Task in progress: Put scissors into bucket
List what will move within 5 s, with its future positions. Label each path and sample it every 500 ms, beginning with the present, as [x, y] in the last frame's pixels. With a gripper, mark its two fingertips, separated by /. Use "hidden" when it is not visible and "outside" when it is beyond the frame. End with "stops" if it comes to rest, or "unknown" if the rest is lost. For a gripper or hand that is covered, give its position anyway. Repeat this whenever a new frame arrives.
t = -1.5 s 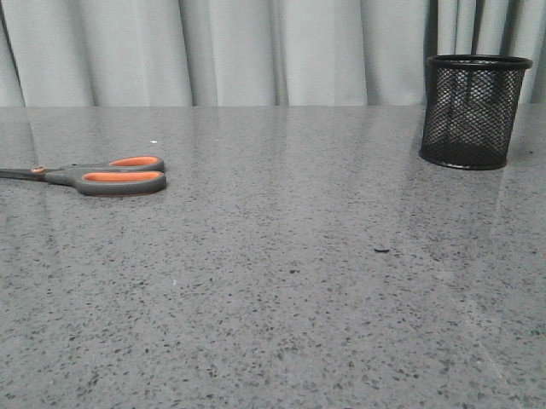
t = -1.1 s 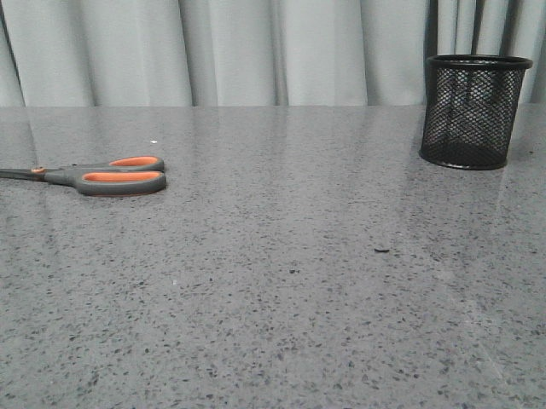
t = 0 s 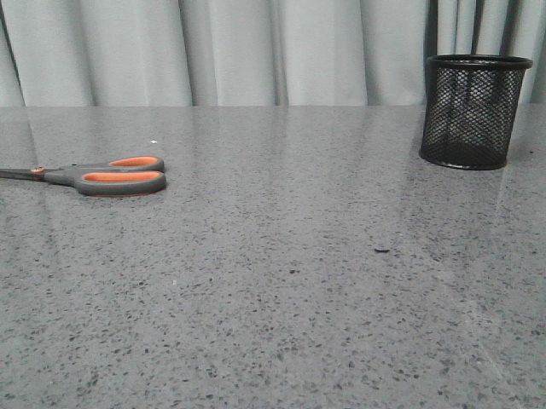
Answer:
robot's left gripper: outside outside outside outside outside outside [44, 120]/[24, 136] [60, 164]/[38, 181] [70, 168]/[45, 185] [70, 173]/[60, 180] [41, 114]/[33, 122]

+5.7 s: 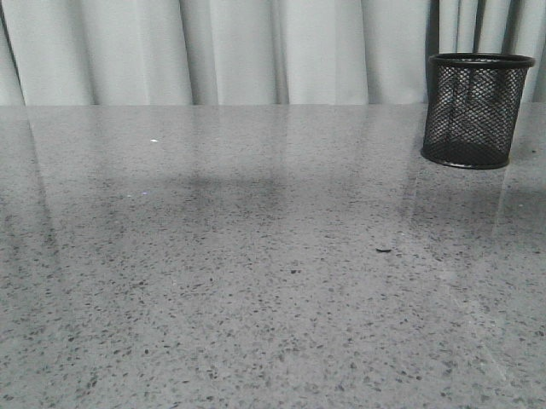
grey and orange scissors: hidden hidden hidden hidden hidden [515, 19] [511, 38] [506, 62] [504, 77] stops

